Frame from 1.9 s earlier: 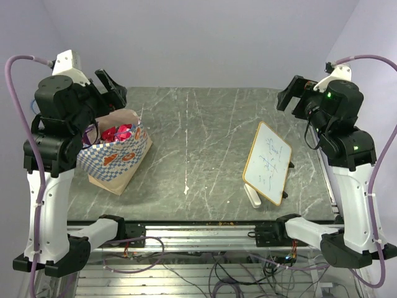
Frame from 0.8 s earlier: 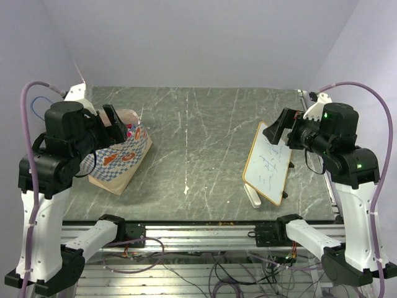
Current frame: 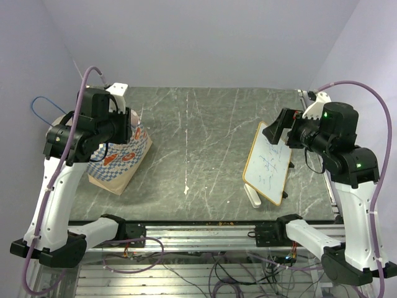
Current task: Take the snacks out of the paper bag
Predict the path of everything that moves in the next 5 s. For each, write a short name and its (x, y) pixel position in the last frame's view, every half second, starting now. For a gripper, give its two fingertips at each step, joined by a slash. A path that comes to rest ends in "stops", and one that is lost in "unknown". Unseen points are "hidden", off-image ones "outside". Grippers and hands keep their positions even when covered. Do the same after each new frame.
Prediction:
blue checkered paper bag: (109, 153) (109, 153) (116, 154) (139, 153) (156, 149) (157, 148) (157, 148) (157, 148) (161, 148) (166, 148) (166, 148)
red crisp packet: hidden (122, 137) (136, 135) (163, 134) (179, 132) (180, 132) (180, 132) (180, 132) (182, 132) (187, 130) (188, 130)
purple candy packet: hidden hidden hidden hidden (139, 147) (139, 147) (139, 147) (139, 147) (142, 145) (153, 143) (154, 143)
blue snack packet: hidden hidden hidden (149, 139) (160, 137) (161, 137) (161, 137) (161, 137) (162, 137) (165, 138) (166, 138)
robot's left gripper: (123, 132)/(132, 133) (143, 128)/(143, 128) (170, 118)/(170, 118) (212, 113)/(212, 113) (218, 100)/(220, 100) (159, 98)/(177, 97) (100, 124)/(117, 119) (108, 130)/(124, 122) (118, 139)/(131, 132) (109, 152)/(122, 143) (92, 158)/(111, 142)
robot's right gripper: (264, 130)/(288, 132) (265, 132)/(287, 137) (265, 136)/(286, 142) (260, 140)/(280, 145) (246, 135)/(263, 141) (222, 127)/(235, 132) (192, 119)/(204, 122) (192, 116)/(194, 116) (210, 114)/(210, 114) (223, 115)/(223, 115) (222, 115)/(222, 115)

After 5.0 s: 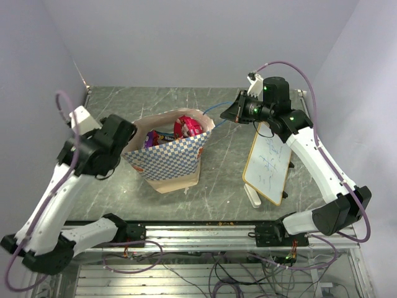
blue checkered paper bag: (166, 148) (166, 148) (163, 146) (125, 154) (126, 159) (129, 159) stops
red crisp packet: (188, 130) (188, 130) (187, 132) (146, 151) (148, 165) (150, 166) (150, 166) (151, 166) (152, 166) (152, 166) (151, 157)
purple candy packet: (154, 143) (153, 143) (154, 140) (130, 158) (125, 165) (126, 166) stops
orange snack packet: hidden hidden hidden (138, 164) (134, 174) stops
blue snack packet: (166, 138) (166, 138) (166, 138) (119, 143) (118, 142) (119, 143) (120, 144) (120, 144) (121, 144) stops
robot's left gripper: (92, 156)/(112, 141) (85, 151)/(94, 142) (93, 126)/(93, 126) (77, 103)/(77, 103) (99, 109)/(99, 109) (111, 116)/(111, 116) (116, 125)/(116, 125) (118, 127)/(118, 127) (121, 125)/(121, 125) stops
robot's right gripper: (222, 115)/(222, 115) (221, 116)/(221, 116) (207, 117)/(207, 117) (153, 138)/(153, 137) (165, 165)/(165, 165) (178, 168)/(187, 164) (170, 147)/(189, 137) (154, 151)/(168, 148) (153, 159)/(167, 155) (153, 159)/(157, 158) (152, 147)/(153, 147)

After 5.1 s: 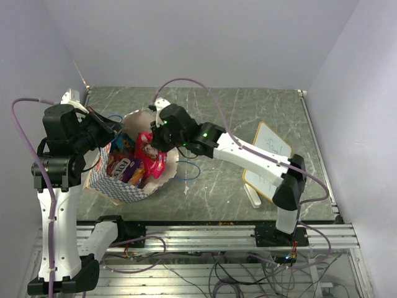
red crisp packet: (151, 156) (150, 139) (174, 110) (204, 85) (192, 96) (195, 111) (201, 116) (202, 120) (204, 124) stops
blue snack packet: (123, 146) (125, 147) (129, 148) (128, 148) (127, 148) (127, 147) (127, 147) (129, 148) (131, 148) (131, 148) (135, 150)
robot's left gripper: (123, 125)/(123, 125) (123, 124)/(123, 124) (124, 122)/(124, 122) (124, 120)/(124, 120) (123, 119)/(123, 119) (125, 121)/(125, 121) (125, 119)/(125, 119) (130, 123)/(130, 123) (132, 118)/(132, 118) (134, 113)/(134, 113) (133, 101)/(133, 101)
robot's right gripper: (152, 144)/(153, 144) (154, 125)/(155, 124) (183, 94)/(184, 93) (218, 67)/(218, 67) (195, 80)/(195, 80) (208, 100)/(209, 100) (220, 115)/(228, 117) (217, 132)/(231, 133) (212, 124)/(230, 122) (172, 143)/(185, 142) (170, 161)/(173, 161)

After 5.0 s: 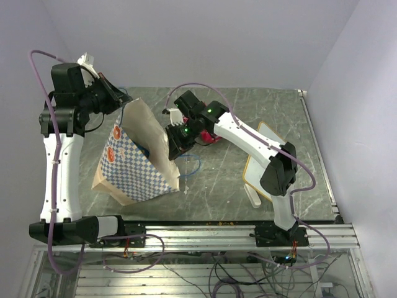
blue checkered paper bag: (135, 156) (140, 147) (146, 149) (147, 153) (148, 155) (150, 155) (151, 155) (152, 155) (151, 155) (146, 157) (144, 157)
purple candy packet: hidden hidden (146, 154) (146, 158) (145, 160) (145, 160) (145, 160) (146, 161) (145, 160) (145, 160) (149, 162)
blue snack packet: (136, 150) (145, 138) (148, 133) (149, 135) (150, 137) (150, 137) (150, 137) (148, 138) (146, 141) stops
robot's left gripper: (132, 98)/(132, 98) (128, 85)/(128, 85) (139, 100)/(139, 100) (146, 124)/(146, 124) (146, 127)/(146, 127) (144, 128)/(144, 128) (143, 130)/(143, 130) (141, 131)/(141, 131) (140, 135)/(140, 135) (140, 137)/(140, 137) (139, 141)/(139, 141)
robot's right gripper: (170, 160)/(172, 159) (171, 154)/(171, 154) (185, 164)/(189, 161) (179, 180)/(183, 175) (166, 161)/(170, 152) (165, 147)/(174, 133) (152, 147)/(163, 139) (141, 144)/(155, 138) (138, 162)/(150, 150) (137, 161)/(138, 160) (158, 160)/(159, 160)

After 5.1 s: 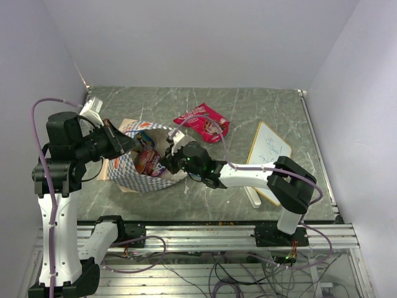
blue checkered paper bag: (144, 156) (143, 157) (145, 153) (143, 149) (143, 149) (145, 150) (146, 152) (146, 152) (144, 150) (141, 149) (135, 148)
purple candy packet: (150, 163) (153, 164) (168, 146) (199, 117) (209, 120) (213, 124) hidden (212, 133) (213, 134) hidden hidden
blue snack packet: (143, 142) (143, 144) (142, 142) (140, 142) (140, 142) (140, 142) (141, 142) (140, 141) (136, 140) stops
robot's left gripper: (139, 143)/(139, 143) (137, 148)/(137, 148) (139, 143)/(139, 143) (140, 139)/(140, 139) (138, 136)/(138, 136) (139, 136)/(139, 136) (139, 141)/(139, 141) (137, 139)/(137, 139) (131, 129)/(131, 129) (125, 110)/(125, 110) (115, 90)/(115, 90)
robot's right gripper: (159, 160)/(159, 160) (162, 160)/(162, 159) (179, 141)/(179, 141) (208, 117)/(209, 116) (219, 107)/(220, 107) (222, 122)/(222, 122) (216, 137)/(217, 138) (208, 131)/(227, 134) (187, 149)/(202, 141) (180, 156)/(183, 156) (159, 154)/(159, 155)

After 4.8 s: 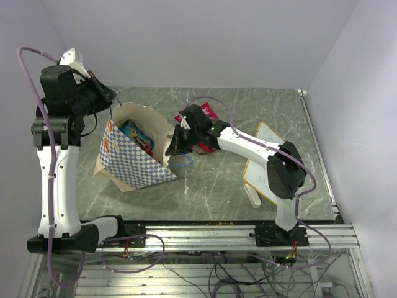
blue checkered paper bag: (136, 148) (132, 149) (143, 160) (146, 163) stops
orange snack packet: hidden (138, 161) (138, 172) (138, 175) (139, 175) (139, 175) (140, 175) (138, 175) (140, 175) (151, 177) (151, 179)
blue snack packet: (136, 137) (133, 137) (141, 145) (143, 149) (143, 149) (144, 149) (144, 149) (144, 149) (144, 152) (138, 160) (140, 158)
robot's left gripper: (116, 93)/(116, 93) (116, 90)/(116, 90) (134, 139)/(134, 139) (141, 148)/(141, 148) (140, 147)/(140, 147) (141, 145)/(141, 145) (142, 145)/(142, 145) (142, 146)/(142, 146) (139, 149)/(139, 149) (135, 149)/(135, 149) (135, 146)/(135, 146)
robot's right gripper: (166, 154)/(166, 155) (157, 156)/(157, 156) (178, 186)/(181, 184) (179, 171)/(188, 158) (149, 188)/(159, 173) (144, 184)/(159, 173) (135, 182)/(151, 175) (143, 178)/(146, 177) (148, 173)/(149, 173) (163, 170)/(163, 170) (162, 174)/(171, 168)

